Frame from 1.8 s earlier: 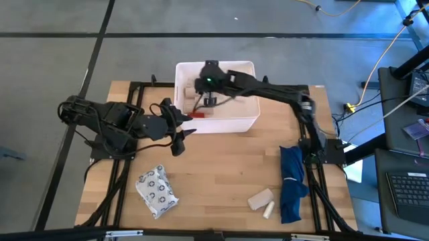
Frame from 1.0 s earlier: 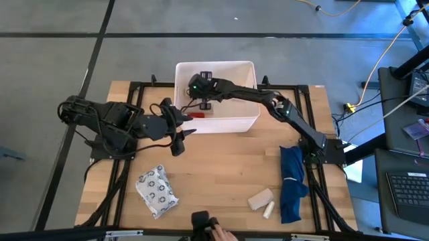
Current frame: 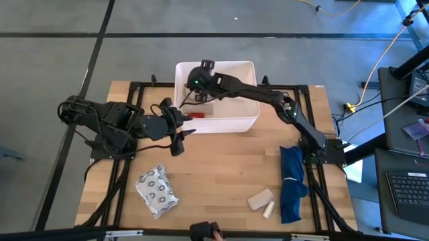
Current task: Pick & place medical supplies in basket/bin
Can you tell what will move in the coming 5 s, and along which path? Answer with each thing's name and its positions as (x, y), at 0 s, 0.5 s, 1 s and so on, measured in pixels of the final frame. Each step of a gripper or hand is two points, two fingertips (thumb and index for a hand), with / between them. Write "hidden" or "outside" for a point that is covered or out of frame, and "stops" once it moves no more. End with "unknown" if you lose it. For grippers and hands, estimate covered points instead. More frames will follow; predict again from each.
beige bandage roll: (261, 199) (261, 199) (261, 199) (261, 199) hidden hidden hidden (258, 195) (233, 169) (212, 97) (203, 81)
robot's left gripper: (193, 119)/(196, 130) (192, 119)/(195, 129) (192, 117)/(195, 127) (192, 122)/(195, 131) (192, 125)/(195, 135) (192, 125)/(195, 134) (192, 125)/(195, 134) (191, 130)/(193, 139) (165, 142)/(170, 149) (167, 140)/(171, 147) (168, 137)/(173, 142)
robot's right gripper: (197, 81)/(200, 70) (220, 115)/(217, 105) (255, 153)/(250, 144) (260, 188)/(257, 179) (263, 212)/(261, 202) (263, 217)/(260, 201) (263, 207)/(258, 192) (261, 199)/(258, 190) (232, 171)/(232, 165) (213, 103)/(214, 96) (202, 84)/(203, 78)

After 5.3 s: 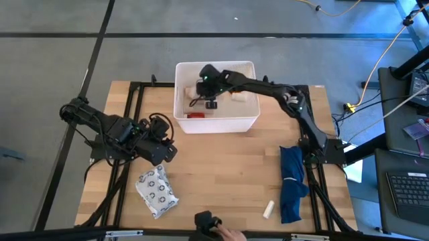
beige bandage roll: (198, 92) (198, 96) (199, 99) stops
patterned white packet: (157, 191) (157, 191) (157, 191) (157, 191) (157, 191) (157, 191) (158, 191) (162, 189) (165, 187) (162, 181) (158, 176)
robot's left gripper: (168, 136)/(174, 142) (168, 133)/(175, 139) (169, 133)/(175, 138) (165, 145)/(171, 149) (149, 174)/(154, 177) (137, 199)/(139, 201) (137, 206)/(137, 206) (145, 205)/(145, 205) (156, 198)/(156, 198) (157, 194)/(157, 195) (148, 188)/(149, 190)
robot's right gripper: (202, 95)/(202, 90) (199, 99)/(199, 92) (197, 100)/(197, 87) (194, 97)/(198, 82) (192, 132)/(193, 119) (181, 179)/(182, 165) (165, 184)/(170, 176) (164, 188)/(170, 181) (166, 194)/(172, 187) (164, 195)/(168, 190) (163, 190)/(164, 186)

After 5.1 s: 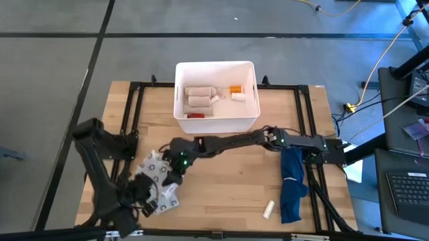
patterned white packet: (158, 175) (179, 137) (200, 99) (209, 82) (211, 92) (216, 99) (220, 104) (224, 107) (228, 110) stops
human hand: outside outside outside (241, 239)/(245, 234) (239, 239)/(242, 234) outside outside outside outside outside (261, 238)/(253, 230)
robot's left gripper: (148, 185)/(150, 188) (158, 163)/(160, 166) (164, 148)/(166, 150) (166, 126)/(168, 128) (166, 119)/(168, 121) stops
robot's right gripper: (162, 186)/(163, 181) (177, 138)/(180, 131) (215, 93)/(218, 85) (221, 89)/(221, 82) (222, 102)/(221, 96) (225, 105)/(223, 99) (229, 109)/(226, 103) (239, 120)/(236, 114) (240, 123)/(237, 117) (240, 123)/(237, 113) (241, 112)/(237, 98)

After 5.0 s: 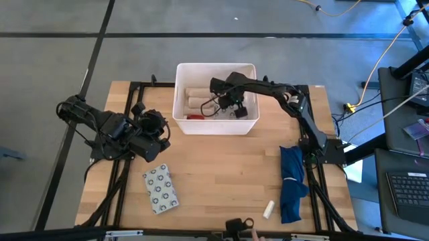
patterned white packet: (161, 189) (161, 189) (161, 189) (161, 189) (162, 188) (171, 183) (190, 178) (204, 178) (204, 173) (203, 167) (210, 127)
robot's left gripper: (166, 119)/(167, 122) (165, 120)/(167, 122) (160, 147)/(160, 147) (147, 182)/(147, 182) (148, 196)/(148, 196) (160, 185)/(160, 185) (180, 176)/(180, 176) (194, 179)/(194, 179) (195, 175)/(195, 175) (189, 174)/(190, 176) (180, 164)/(177, 167)
robot's right gripper: (241, 112)/(237, 98) (223, 102)/(226, 86) (210, 114)/(213, 96) (189, 158)/(191, 142) (181, 179)/(186, 167) (191, 171)/(201, 163) (197, 169)/(208, 165) (200, 171)/(211, 167) (200, 174)/(205, 172) (199, 169)/(202, 166) (207, 128)/(209, 121)

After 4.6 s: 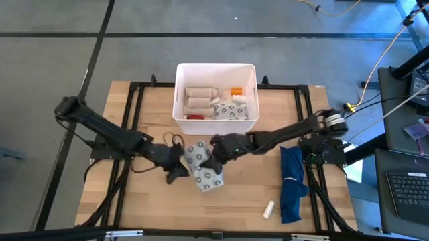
patterned white packet: (203, 166) (214, 115) (230, 72) (229, 94) (233, 105) (232, 108) (231, 108) stops
robot's left gripper: (189, 173)/(189, 176) (177, 159)/(174, 162) (181, 141)/(180, 145) (181, 134)/(181, 138) (181, 131)/(181, 134) (182, 129)/(183, 133) (182, 129)/(183, 133) (182, 130)/(183, 133) stops
robot's right gripper: (199, 167)/(202, 163) (211, 114)/(213, 107) (228, 72)/(231, 65) (225, 96)/(225, 91) (230, 109)/(230, 104) (230, 115)/(229, 109) (232, 116)/(230, 104) (227, 110)/(226, 96) (227, 120)/(224, 106) (219, 111)/(218, 96) (223, 123)/(227, 107)

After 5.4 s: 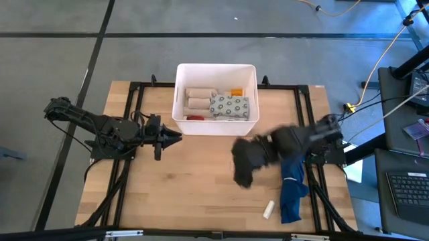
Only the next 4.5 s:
robot's left gripper: (182, 135)/(182, 138) (185, 138)/(185, 141) (188, 141)/(188, 144) (188, 140)/(189, 143) (188, 139)/(189, 142) (188, 137)/(189, 140) stops
robot's right gripper: (235, 174)/(244, 157) (244, 210)/(260, 197) (247, 218)/(265, 209) (248, 219)/(266, 211) (251, 216)/(270, 211) (261, 213)/(278, 211) (261, 212)/(274, 211) (259, 210)/(271, 209) (258, 207)/(270, 206) (259, 206)/(266, 205)

